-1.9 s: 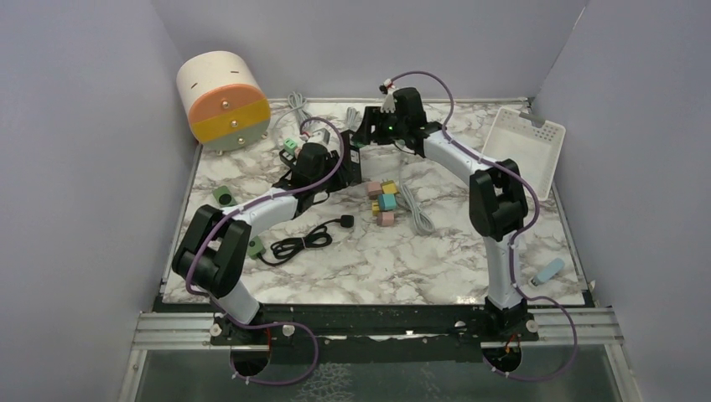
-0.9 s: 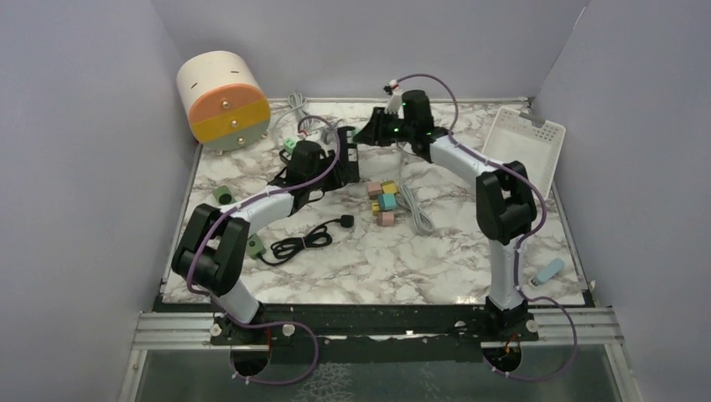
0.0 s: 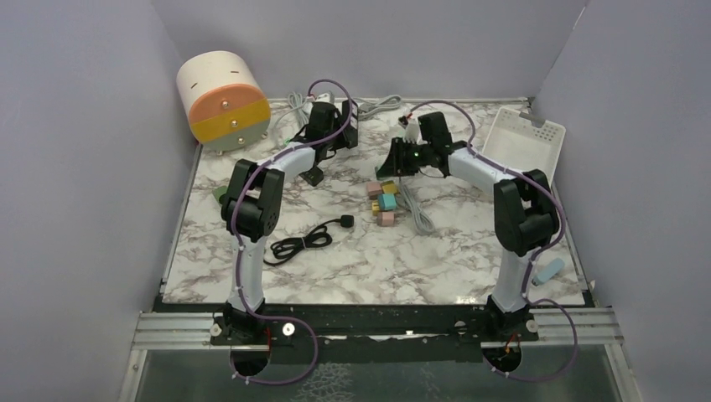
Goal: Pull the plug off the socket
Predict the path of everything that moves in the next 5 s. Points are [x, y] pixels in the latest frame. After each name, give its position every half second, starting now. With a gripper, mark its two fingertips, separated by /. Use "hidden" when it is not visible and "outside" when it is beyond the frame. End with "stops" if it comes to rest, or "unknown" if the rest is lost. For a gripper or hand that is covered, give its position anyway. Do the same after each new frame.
green cube plug: [381, 172] [388, 212] stops
green cube plug: [290, 145] hidden [290, 145] [290, 145] [288, 146] [291, 141] [295, 132] [294, 133] [295, 138] [295, 137] [302, 133]
pink cube plug: hidden [301, 155] [301, 155] [301, 155] hidden hidden hidden hidden hidden hidden [391, 194]
teal cube plug: [387, 202] [402, 263] stops
bundled grey cable: [299, 111] hidden [299, 111] [299, 111] [299, 111] [290, 116] [278, 122] [274, 126] [274, 127] [271, 131] [268, 141]
robot's left gripper: [342, 138]/[348, 137] [314, 105]/[343, 100] [249, 150]/[273, 136] [254, 176]/[275, 160] [266, 196]/[285, 179] [286, 199]/[304, 183] [301, 185]/[316, 169] [319, 185]/[331, 174] [320, 176]/[331, 165] [319, 174]/[323, 170] [320, 171]/[324, 167]
robot's right gripper: [378, 175]/[384, 176] [384, 205]/[402, 203] [327, 163]/[345, 149] [293, 155]/[306, 140] [288, 162]/[298, 149] [295, 161]/[300, 156] [299, 143]/[304, 138] [299, 144]/[304, 139] [299, 151]/[304, 145] [303, 142]/[309, 137] [379, 165]/[384, 164]

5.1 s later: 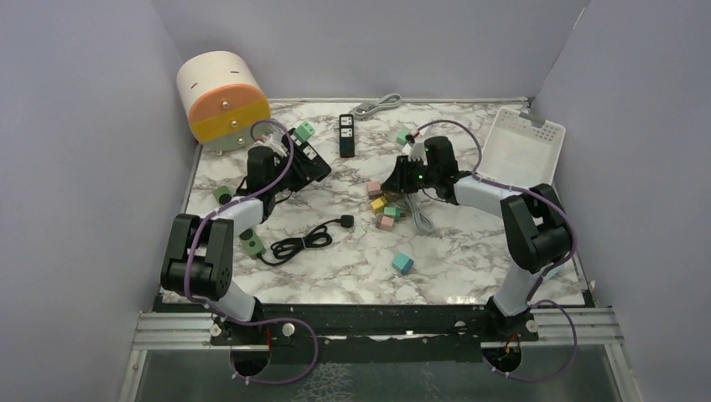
black power strip: [307, 155] [314, 161] [332, 169] [331, 169] [318, 169] [299, 170] [290, 178] [286, 188] [283, 193] stops
white power strip: [417, 138] [417, 138] hidden [417, 138] [417, 138] [417, 138] [417, 138] [417, 138] [417, 143] [419, 157] [417, 169]
green cube plug: [304, 131] [318, 138] [339, 148] [338, 148] [354, 168] [376, 196] [375, 216] [369, 222] stops
green cube plug: [404, 137] [404, 137] hidden hidden hidden [404, 137] [404, 137] [404, 137] [403, 141] [404, 153] [400, 165]
bundled grey cable: [417, 210] [417, 210] [417, 210] [417, 210] [417, 210] [417, 210] [417, 210] [417, 210] [420, 214] [431, 230] [444, 248]
bundled grey cable: [267, 144] hidden hidden hidden hidden [322, 150] stops
robot's left gripper: [319, 173]/[324, 169] [319, 182]/[325, 180] [335, 192]/[341, 191] [333, 191]/[340, 190] [322, 191]/[329, 190] [304, 185]/[311, 182] [277, 167]/[304, 157] [276, 163]/[304, 154] [277, 166]/[304, 158] [277, 171]/[304, 163] [328, 165]/[353, 165]
robot's right gripper: [382, 187]/[388, 186] [369, 183]/[385, 179] [333, 134]/[347, 126] [332, 145]/[337, 143] [346, 157]/[352, 154] [372, 177]/[378, 174] [366, 196]/[386, 188] [396, 128]/[422, 127] [409, 135]/[436, 135] [418, 133]/[423, 134] [409, 153]/[416, 154]

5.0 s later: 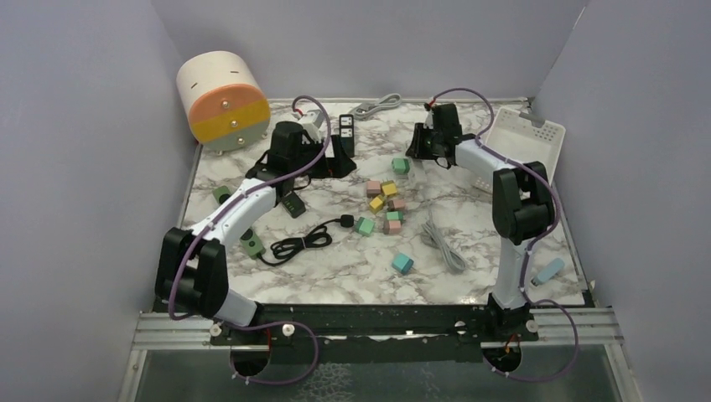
white power strip: [417, 169] [409, 157] [407, 155] [406, 153] [406, 151] [408, 150] [408, 155] [418, 157] stops
green cube plug: [364, 225] [364, 225] [364, 225] [364, 225] [364, 225] [364, 225] [364, 225] [364, 225] [365, 227] [354, 235] [349, 235]
green cube plug: [400, 165] [394, 154] [393, 155] [394, 153] [393, 151] [393, 153] [391, 161] [381, 186] [372, 213] [369, 226] [366, 229]
robot's left gripper: [329, 165]/[354, 165] [367, 171]/[389, 169] [385, 164]/[404, 161] [392, 165]/[397, 164] [379, 159]/[400, 157] [394, 148]/[397, 147] [385, 153]/[388, 152] [371, 159]/[375, 158] [371, 209]/[374, 208] [363, 218]/[382, 215] [340, 152]/[363, 155]
robot's right gripper: [409, 153]/[416, 154] [402, 141]/[409, 141] [400, 145]/[406, 145] [401, 142]/[408, 141] [403, 140]/[410, 139] [404, 140]/[411, 139] [408, 141]/[416, 140] [416, 120]/[424, 119] [420, 147]/[427, 148] [411, 146]/[435, 148] [431, 120]/[457, 128]

